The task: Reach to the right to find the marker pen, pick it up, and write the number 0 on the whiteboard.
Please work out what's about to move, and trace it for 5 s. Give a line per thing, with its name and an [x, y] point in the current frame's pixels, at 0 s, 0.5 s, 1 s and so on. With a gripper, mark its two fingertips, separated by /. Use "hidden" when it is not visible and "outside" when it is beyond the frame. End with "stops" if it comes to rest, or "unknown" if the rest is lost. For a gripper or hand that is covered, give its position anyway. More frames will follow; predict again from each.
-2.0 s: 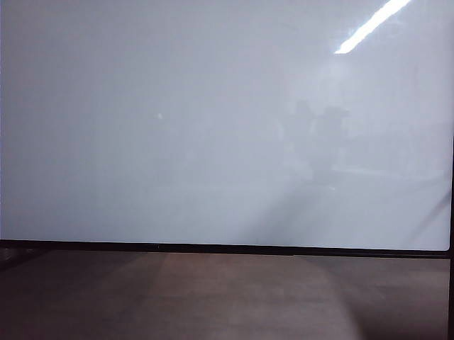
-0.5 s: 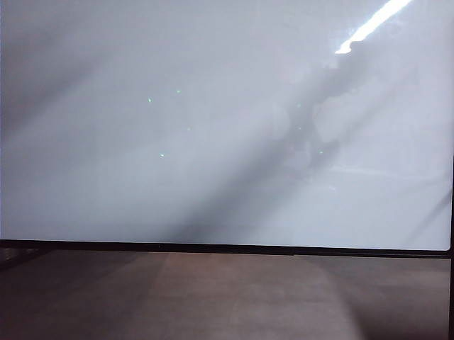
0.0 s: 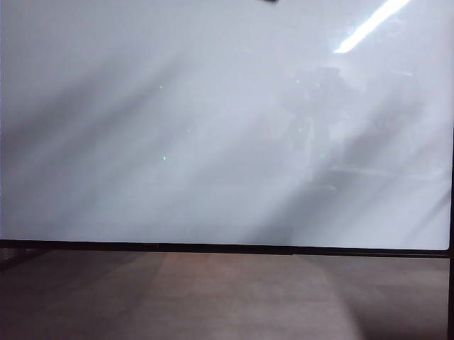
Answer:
robot's left gripper: outside [289, 54]/[289, 54] [291, 45]/[291, 45] [291, 44]/[291, 44] [290, 44]/[290, 44] [288, 44]/[288, 44] [288, 45]/[288, 45] [288, 45]/[288, 45] [287, 46]/[287, 46] [287, 48]/[287, 48] outside

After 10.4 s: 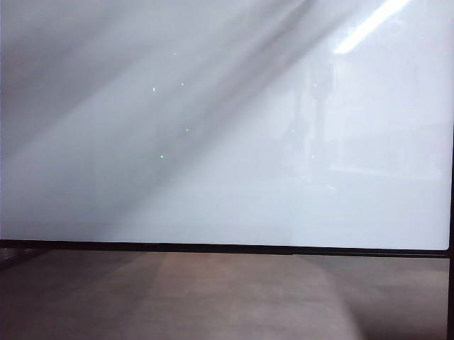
robot's right gripper: outside outside outside outside outside outside outside outside outside [351, 14]/[358, 13] outside

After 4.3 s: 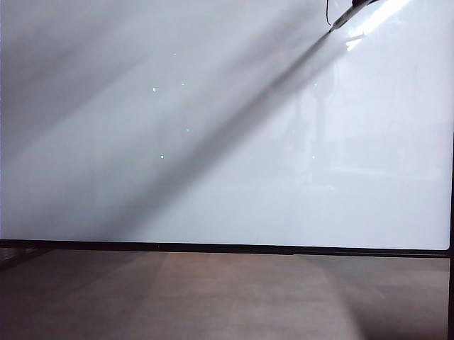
marker pen: [353, 11] [347, 7] [343, 3] [339, 2] [338, 2] [343, 5] [345, 16] [350, 24] [361, 25] [378, 20] [379, 16]
robot's right gripper: [353, 5]/[359, 4] [352, 6]/[359, 5] outside outside outside outside [347, 15]/[353, 14] [350, 16]/[356, 15] [364, 22]/[371, 21] [380, 13]/[387, 12] outside

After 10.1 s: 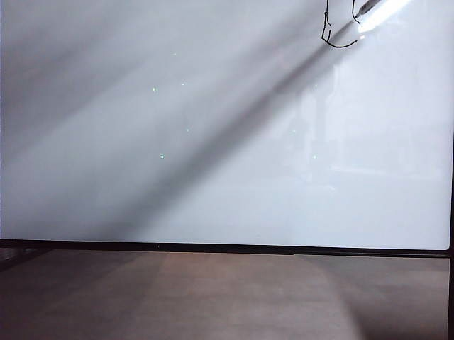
marker pen: [370, 5] [371, 6] [372, 6] [376, 17] hidden hidden hidden hidden hidden hidden hidden
robot's left gripper: outside outside outside outside outside outside outside outside [278, 15]/[278, 15] [276, 21]/[276, 21] [273, 28]/[273, 28]
robot's right gripper: outside outside outside [378, 14]/[385, 13] outside outside outside outside outside outside outside

